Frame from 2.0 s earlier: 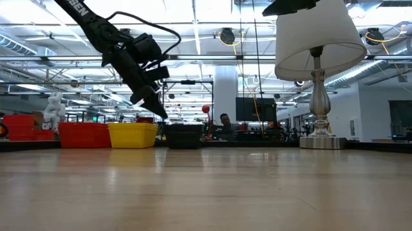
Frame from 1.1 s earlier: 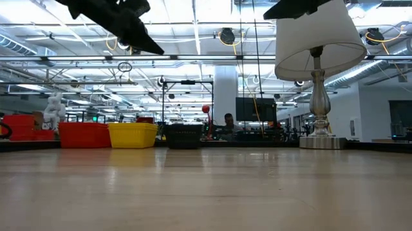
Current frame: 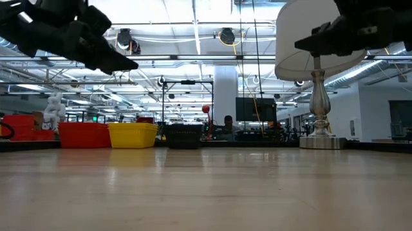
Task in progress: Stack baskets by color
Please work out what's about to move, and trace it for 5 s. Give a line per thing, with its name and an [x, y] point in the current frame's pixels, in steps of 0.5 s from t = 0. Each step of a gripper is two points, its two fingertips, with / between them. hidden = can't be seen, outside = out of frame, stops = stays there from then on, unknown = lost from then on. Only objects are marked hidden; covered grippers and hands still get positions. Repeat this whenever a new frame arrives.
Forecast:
robot's left gripper: [139, 65]/[138, 65] [129, 68]/[129, 67] [122, 82]/[121, 82] [114, 83]/[114, 83] [110, 81]/[110, 81] [109, 76]/[109, 76] [108, 74]/[108, 73] [101, 72]/[101, 72] [98, 64]/[98, 64] [95, 51]/[94, 51] [90, 48]/[90, 48]
robot's right gripper: [295, 41]/[295, 41] [307, 65]/[307, 65] [314, 71]/[314, 71] [317, 62]/[317, 62] [324, 50]/[324, 50] [325, 61]/[325, 61] stops

